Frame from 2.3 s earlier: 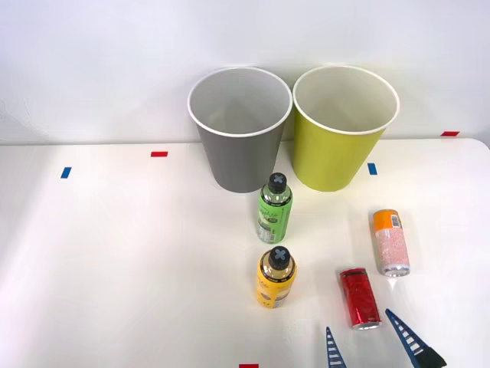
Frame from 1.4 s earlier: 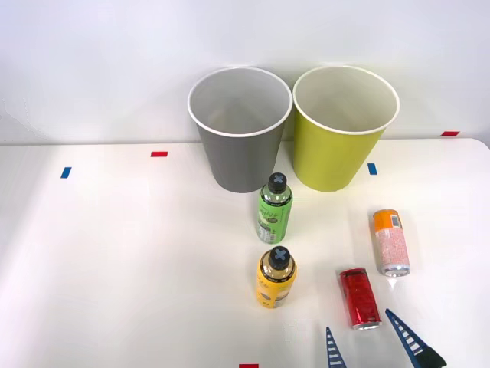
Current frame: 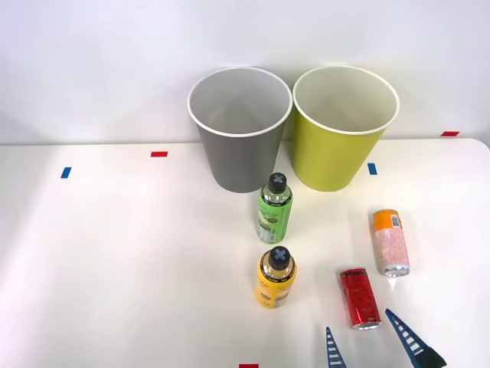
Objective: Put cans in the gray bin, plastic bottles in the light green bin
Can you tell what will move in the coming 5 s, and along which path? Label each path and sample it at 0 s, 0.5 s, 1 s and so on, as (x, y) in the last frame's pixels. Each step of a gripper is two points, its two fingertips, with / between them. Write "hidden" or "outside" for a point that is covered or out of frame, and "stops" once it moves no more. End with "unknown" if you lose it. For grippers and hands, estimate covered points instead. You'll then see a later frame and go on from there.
robot's right gripper: (331, 330)/(386, 314) (331, 330)/(386, 314) (331, 330)/(386, 314) (331, 337)/(386, 321) (344, 328)/(402, 316) (352, 297)/(406, 279) (353, 282)/(404, 265) (348, 281)/(397, 262) (369, 288)/(424, 273) (355, 290)/(412, 279) (350, 300)/(406, 290)

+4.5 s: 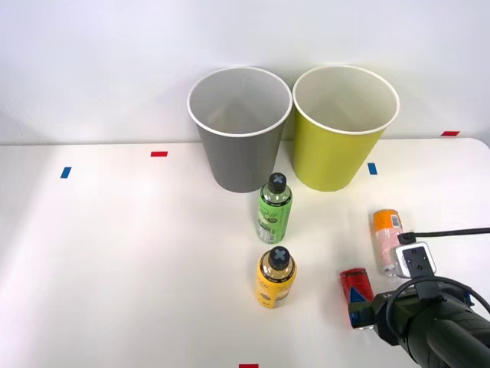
robot's right gripper: (355, 289)/(412, 278) (351, 299)/(407, 289) (344, 292)/(398, 292) (337, 280)/(390, 291) (344, 278)/(397, 286) (343, 280)/(396, 288) (344, 280)/(396, 287) (343, 282)/(394, 289) (342, 280)/(388, 286) (347, 282)/(378, 284) (358, 291)/(364, 291)

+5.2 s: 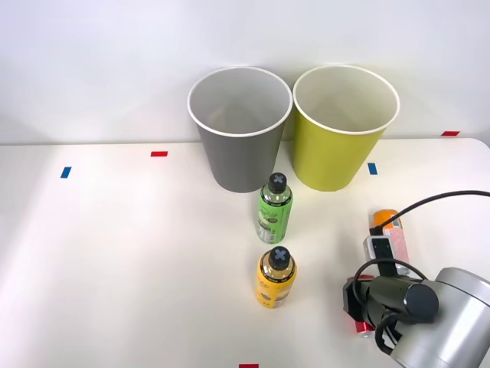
red can: (366, 306) (360, 276) (358, 235) (348, 179) (322, 129) (288, 81) (252, 63) hidden hidden hidden hidden
robot's right gripper: (358, 290)/(360, 290) (353, 257)/(354, 256) (353, 216)/(354, 216) (345, 156)/(346, 156) (314, 96)/(316, 96) (286, 50)/(287, 50) (239, 45)/(240, 45) (225, 44)/(232, 43) (199, 45)/(249, 37) (223, 23)/(275, 18) (283, 28)/(334, 28)

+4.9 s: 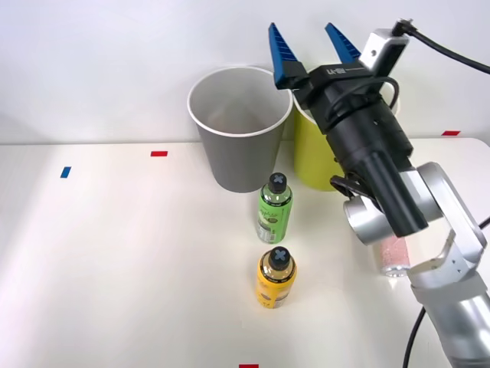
robot's right gripper: (274, 26)/(326, 25) (341, 93)/(385, 99) (389, 165)/(436, 169) (413, 182)/(461, 190) (407, 223)/(467, 227) (384, 261)/(446, 261) (366, 291)/(427, 285) (335, 302)/(393, 291) (337, 310)/(395, 304) (344, 314)/(403, 309) (344, 314)/(403, 309)

